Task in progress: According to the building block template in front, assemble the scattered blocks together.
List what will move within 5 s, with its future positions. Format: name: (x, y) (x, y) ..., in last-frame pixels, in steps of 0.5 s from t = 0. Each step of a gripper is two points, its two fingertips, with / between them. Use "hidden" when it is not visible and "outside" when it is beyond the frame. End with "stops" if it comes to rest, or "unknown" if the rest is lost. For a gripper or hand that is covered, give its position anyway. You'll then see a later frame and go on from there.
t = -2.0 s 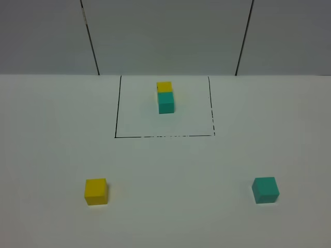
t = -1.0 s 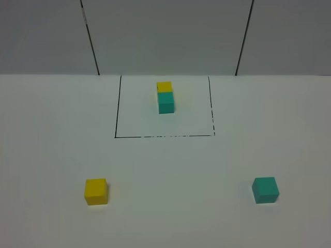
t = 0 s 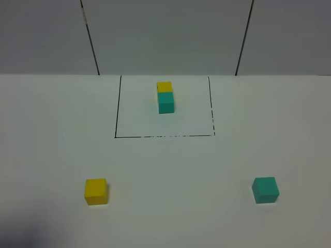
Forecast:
left gripper: outside (1, 183)/(49, 177) (40, 187)/(84, 182) (60, 192)/(102, 189) (70, 192)/(111, 190) (71, 198)/(112, 195) (75, 197)/(115, 194) (78, 197)/(117, 196) (79, 205)/(115, 203) (79, 205)/(109, 203) (81, 201)/(104, 200)

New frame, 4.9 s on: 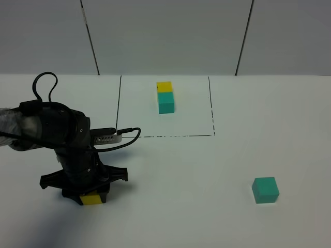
yellow cube: (91, 192) (91, 173) (105, 139) (131, 116) (161, 140) (174, 156) (173, 164) (172, 167) stops
left gripper: (82, 205)/(104, 203) (80, 180)/(101, 184) (98, 143)/(110, 156) (127, 119)/(129, 138) (159, 139)/(159, 161) (172, 153)/(170, 175) (171, 160)/(169, 182) (170, 162)/(168, 184) (171, 163)/(169, 186) (173, 157)/(174, 185) (151, 122)/(164, 150)

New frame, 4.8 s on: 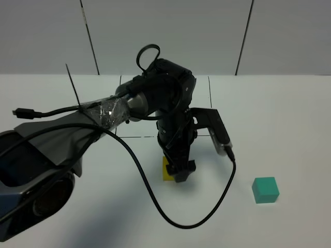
left gripper: (176, 148)/(181, 181) (116, 86)/(141, 107) outside outside outside outside outside outside outside outside outside

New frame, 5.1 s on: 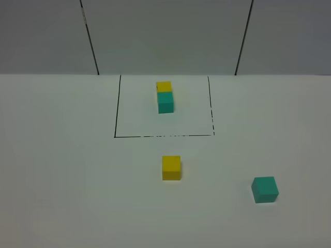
right gripper: outside outside (292, 188)/(330, 183) (262, 184)/(312, 178) (249, 184)/(300, 179) (245, 189)/(294, 184) (241, 193)/(288, 186) (241, 194)/(286, 188) (244, 194)/(289, 188) (244, 196)/(289, 190) (245, 199)/(284, 194)

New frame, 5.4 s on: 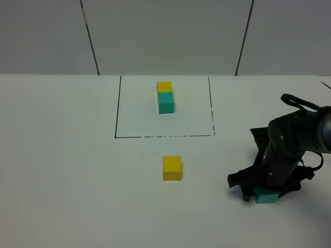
teal cube: (265, 190) (257, 180) (247, 164) (227, 169) (208, 173) (198, 173) (193, 170) (191, 168) stops
right gripper: (246, 200)/(279, 197) (248, 193)/(265, 182) (242, 182)/(250, 162) (225, 187)/(229, 166) (208, 191)/(208, 169) (199, 192)/(198, 169) (195, 191)/(194, 167) (193, 190)/(192, 166) (193, 191)/(192, 166) (195, 191)/(192, 166) (208, 170)/(219, 146)

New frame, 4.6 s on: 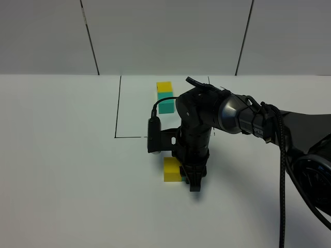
right gripper: (195, 191)/(192, 166) (210, 167)/(223, 144) (224, 143)/(254, 121) (239, 119)/(284, 99) (279, 137)/(307, 124) (321, 157)/(330, 151) (255, 171)/(257, 147) (211, 179)/(211, 147) (191, 185)/(192, 152) (184, 191)/(185, 157) (182, 193)/(183, 160)

